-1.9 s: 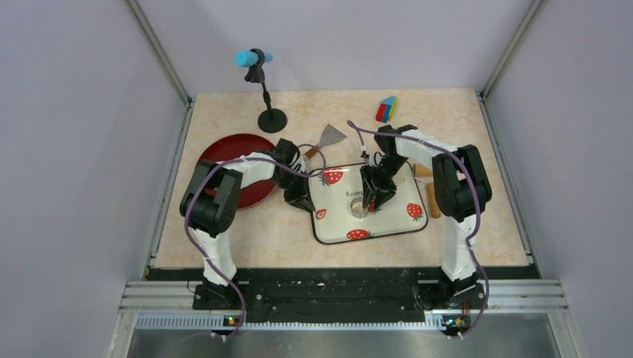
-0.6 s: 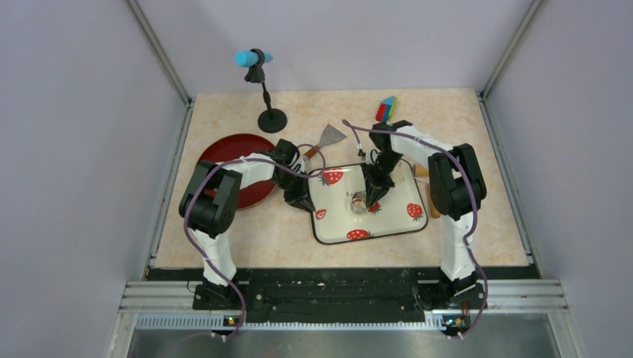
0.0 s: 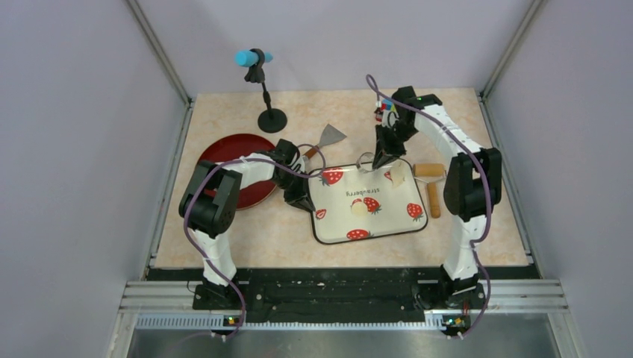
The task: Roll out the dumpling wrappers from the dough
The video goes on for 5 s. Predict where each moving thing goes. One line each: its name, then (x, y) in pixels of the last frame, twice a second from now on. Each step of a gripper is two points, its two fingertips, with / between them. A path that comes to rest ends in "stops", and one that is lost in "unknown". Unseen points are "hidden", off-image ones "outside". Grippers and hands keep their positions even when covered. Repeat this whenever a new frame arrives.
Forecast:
metal ring cutter: (366, 162) (373, 146) (384, 136) (396, 138) stops
metal scraper with wooden handle: (320, 144) (320, 144) (320, 144) (320, 144) (320, 144) (320, 144) (319, 145) (318, 146) (310, 155) (305, 160) (304, 162)
robot's left gripper: (313, 211)/(314, 211) (313, 211)/(313, 210) (313, 211)/(313, 211) (313, 211)/(313, 210) (304, 204)/(315, 202) (299, 167)/(311, 161) (297, 150)/(311, 146) (301, 157)/(314, 157) (302, 169)/(306, 170) (291, 174)/(303, 175) (296, 174)/(300, 175)
robot's right gripper: (375, 167)/(376, 167) (383, 142)/(384, 142) (390, 144)/(391, 144) (399, 143)/(404, 145) (392, 141)/(412, 147) (392, 141)/(414, 149) (391, 146)/(414, 154) stops

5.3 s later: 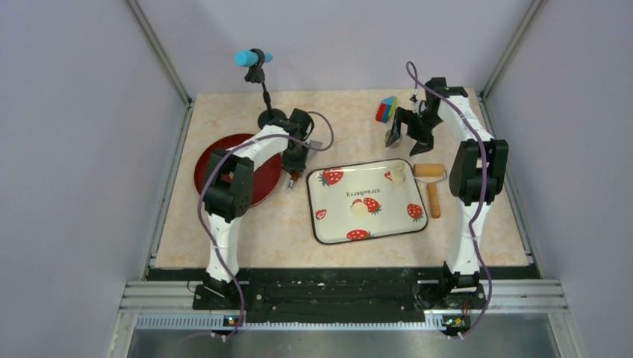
metal scraper with wooden handle: (304, 162) (311, 165) (324, 173) (326, 175) (327, 169) (324, 154) (318, 165) (317, 184) (319, 195) stops
robot's left gripper: (295, 174)/(300, 175) (298, 172)/(303, 173) (313, 186)/(319, 189) (319, 186)/(324, 188) (318, 178)/(324, 180) (314, 165)/(319, 166) (302, 174)/(306, 178) (303, 191)/(306, 197) (300, 198)/(302, 204) (303, 201)/(304, 207) (304, 202)/(305, 207)
robot's right gripper: (387, 146)/(409, 155) (375, 144)/(388, 150) (344, 151)/(344, 151) (345, 167)/(345, 167) (347, 152)/(353, 154) (386, 151)/(405, 157) (403, 171)/(426, 176) (404, 181)/(429, 187) stops

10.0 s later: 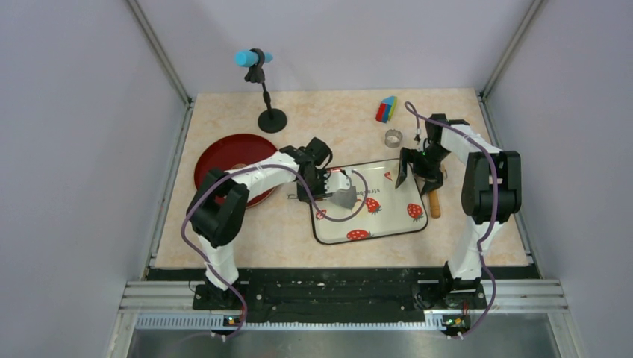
round dough wrapper: (359, 209) (359, 209) (360, 209) (362, 210) (367, 202) (371, 190) (347, 173) (307, 147) (272, 138) (255, 133) (256, 137)
metal scraper with wooden handle: (325, 198) (326, 199) (328, 201) (332, 203) (336, 201) (341, 196) (318, 186) (284, 164) (258, 165) (245, 162) (247, 166)
robot's left gripper: (310, 196)/(310, 202) (311, 198)/(311, 203) (313, 198)/(312, 204) (316, 201)/(316, 206) (326, 205)/(327, 210) (326, 200)/(328, 205) (307, 192)/(311, 197) (274, 179)/(279, 182) (250, 176)/(256, 177) (240, 175)/(247, 175) (242, 179)/(248, 179)
robot's right gripper: (397, 187)/(421, 193) (397, 187)/(421, 193) (397, 187)/(421, 194) (397, 188)/(421, 194) (397, 187)/(421, 194) (395, 178)/(418, 185) (378, 163)/(402, 167) (331, 156)/(347, 159) (295, 162)/(295, 162) (271, 172)/(271, 173) (284, 170)/(284, 170)

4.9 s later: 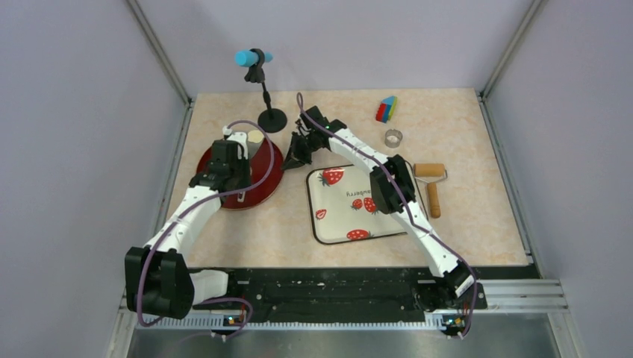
round dough wrapper: (255, 136) (257, 138) (265, 145) (271, 151) (278, 157) (283, 161) stops
metal scraper with wooden handle: (246, 166) (248, 167) (253, 172) (258, 173) (263, 175) (267, 176) (265, 176) (263, 176) (263, 174) (257, 177) (265, 175)
round red plate: (240, 172) (261, 172) (277, 165) stops
strawberry-print tray: (367, 202) (367, 202) (378, 204) stops
robot's left gripper: (242, 178)/(248, 179) (244, 180)/(250, 180) (249, 185)/(254, 186) (255, 192)/(260, 193) (257, 190)/(262, 191) (257, 189)/(263, 190) (255, 190)/(261, 192) (254, 189)/(260, 191) (253, 187)/(259, 189) (245, 189)/(251, 191) (255, 186)/(261, 187)
robot's right gripper: (282, 170)/(282, 170) (298, 171)/(298, 171) (314, 168)/(315, 169) (308, 161)/(308, 161) (276, 147)/(276, 147) (269, 162)/(270, 163) (275, 168)/(275, 169) (277, 169)/(277, 170) (278, 169)/(278, 170) (279, 170)/(279, 171) (291, 155)/(297, 158)

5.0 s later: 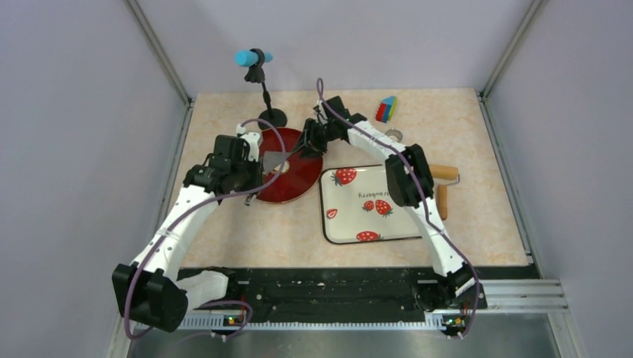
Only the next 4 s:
metal scraper with wooden handle: (265, 175) (277, 155) (249, 160) (219, 177) (213, 195) (220, 200) stops
robot's left gripper: (256, 185)/(262, 186) (272, 168)/(277, 168) (254, 174)/(259, 171) (214, 192)/(218, 188) (219, 205)/(225, 198) (217, 202)/(233, 182) (213, 180)/(234, 168) (218, 175)/(243, 171) (217, 171)/(242, 167)
robot's right gripper: (292, 152)/(299, 157) (332, 125)/(348, 140) (348, 138)/(363, 154) (373, 147)/(390, 162) (385, 157)/(407, 169) (400, 165)/(426, 174) (427, 170)/(456, 177) (438, 180)/(467, 188) (433, 167)/(463, 172)

